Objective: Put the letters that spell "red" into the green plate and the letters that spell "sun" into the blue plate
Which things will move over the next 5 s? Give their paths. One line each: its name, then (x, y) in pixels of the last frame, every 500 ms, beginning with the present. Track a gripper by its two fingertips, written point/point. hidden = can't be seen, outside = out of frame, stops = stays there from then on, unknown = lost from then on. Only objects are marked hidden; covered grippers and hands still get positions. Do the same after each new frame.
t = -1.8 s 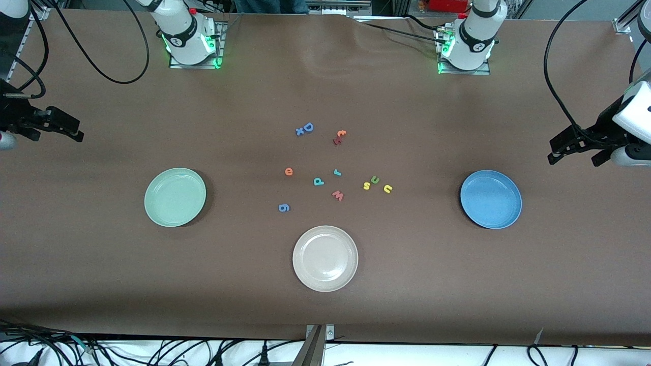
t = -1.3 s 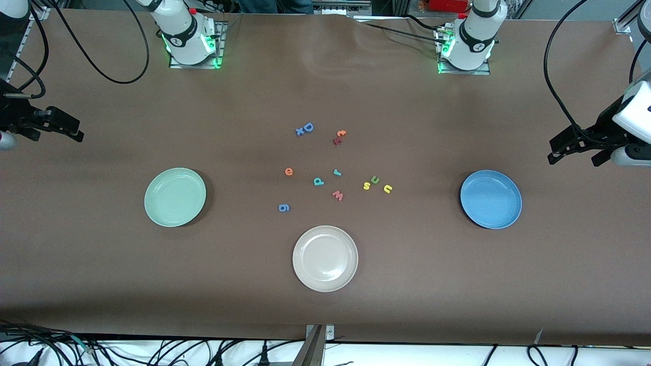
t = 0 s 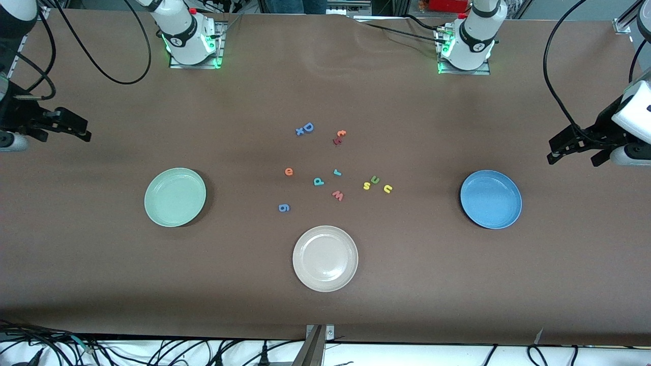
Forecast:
robot's left gripper: (550, 160)/(591, 161) (550, 160)/(591, 161) (550, 160)/(591, 161) (541, 159)/(582, 161) (506, 155)/(544, 160) (456, 168)/(488, 177) (418, 184)/(445, 193) (401, 179)/(425, 192) (394, 187)/(415, 198) (386, 187)/(407, 198) (383, 184)/(404, 195)
robot's right gripper: (51, 139)/(90, 139) (89, 142)/(126, 138) (128, 154)/(165, 146) (202, 164)/(236, 164) (260, 171)/(288, 180) (270, 171)/(290, 180) (277, 173)/(294, 182) (281, 172)/(296, 181) (282, 170)/(296, 179) (286, 172)/(294, 177) (268, 171)/(275, 176)

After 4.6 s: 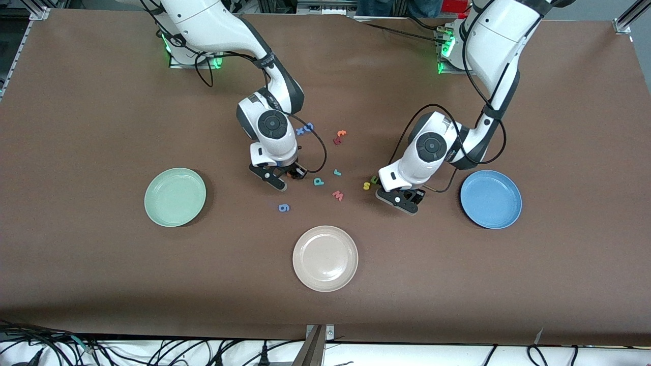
orange letter e: (289, 172) hidden hidden hidden hidden (177, 190) hidden (177, 190) (177, 190) (177, 190) hidden
robot's left gripper: (385, 187)/(407, 198) (383, 184)/(404, 195) (383, 182)/(404, 193) (383, 178)/(403, 188) (383, 179)/(404, 189) (385, 182)/(406, 192) (383, 183)/(403, 193) (382, 182)/(402, 193) (386, 186)/(398, 193) (388, 188)/(396, 192) (406, 202)/(413, 205)
robot's right gripper: (287, 172)/(293, 177) (257, 171)/(265, 175) (176, 176)/(185, 180) (166, 189)/(175, 192) (163, 190)/(182, 196) (181, 188)/(203, 196) (244, 177)/(263, 189) (286, 173)/(298, 188) (307, 174)/(316, 190) (311, 173)/(320, 189) (314, 178)/(319, 185)

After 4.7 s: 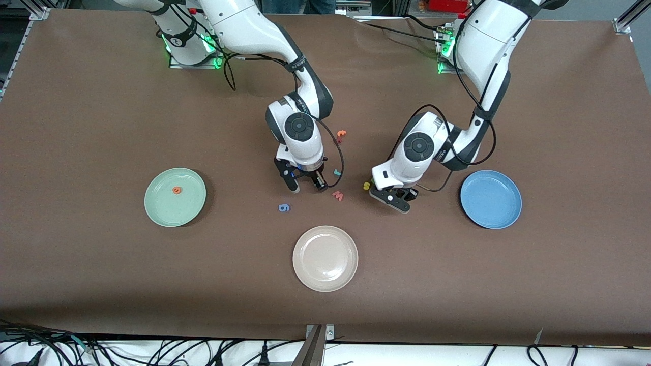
robot's left gripper: (389, 189)/(397, 193) (415, 206)/(422, 209) (465, 208)/(472, 213) (489, 200)/(496, 204) (482, 196)/(500, 208) (428, 192)/(448, 200) (385, 176)/(405, 181) (368, 174)/(386, 179) (370, 175)/(388, 181) (371, 178)/(384, 182) (376, 181)/(383, 183)
robot's right gripper: (312, 174)/(320, 188) (315, 179)/(319, 185) (294, 179)/(299, 184) (217, 186)/(225, 190) (180, 187)/(187, 190) (183, 192)/(191, 194) (179, 192)/(196, 197) (176, 195)/(194, 200) (182, 189)/(199, 194) (211, 180)/(226, 187) (244, 169)/(258, 178)

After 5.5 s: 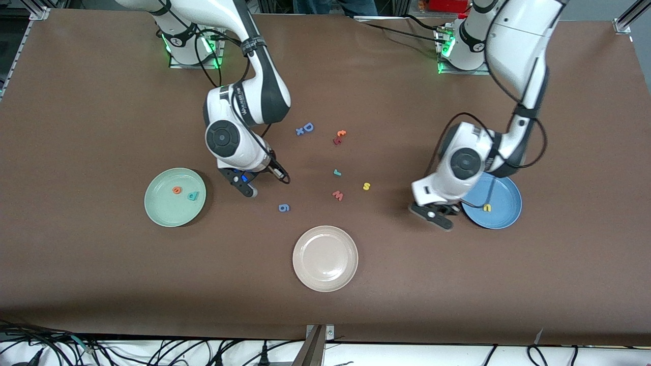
robot's left gripper: (429, 203)/(435, 207) (482, 211)/(489, 216) (484, 203)/(493, 210) (469, 200)/(491, 217) (422, 194)/(446, 207) (414, 192)/(438, 203) (414, 192)/(438, 203) (414, 192)/(438, 203) (414, 192)/(438, 203) (397, 189)/(421, 198) (377, 185)/(402, 193)
robot's right gripper: (270, 161)/(281, 172) (311, 156)/(321, 168) (332, 159)/(342, 169) (332, 161)/(343, 170) (331, 165)/(342, 173) (331, 169)/(342, 177) (334, 171)/(340, 175) (334, 172)/(340, 176) (317, 177)/(324, 181) (266, 180)/(274, 184) (212, 180)/(221, 183)

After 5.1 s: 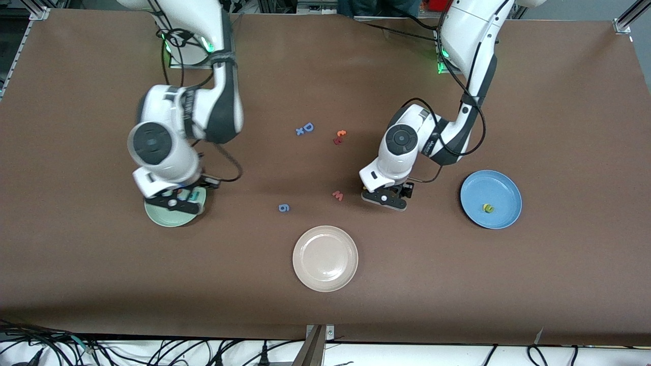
robot's left gripper: (375, 186)/(400, 193) (369, 183)/(393, 189) (362, 180)/(386, 186) (363, 180)/(385, 186) (365, 183)/(379, 187) (370, 186)/(376, 187) (417, 206)/(423, 209) (467, 206)/(473, 210) (484, 200)/(491, 206) (477, 194)/(499, 212) (509, 188)/(539, 210)
robot's right gripper: (196, 183)/(206, 185) (158, 195)/(167, 196) (165, 211)/(173, 211) (158, 207)/(180, 209) (141, 213)/(169, 215) (129, 201)/(159, 202) (112, 181)/(145, 178) (77, 171)/(112, 165) (63, 158)/(101, 155) (73, 141)/(109, 138) (67, 143)/(105, 141)

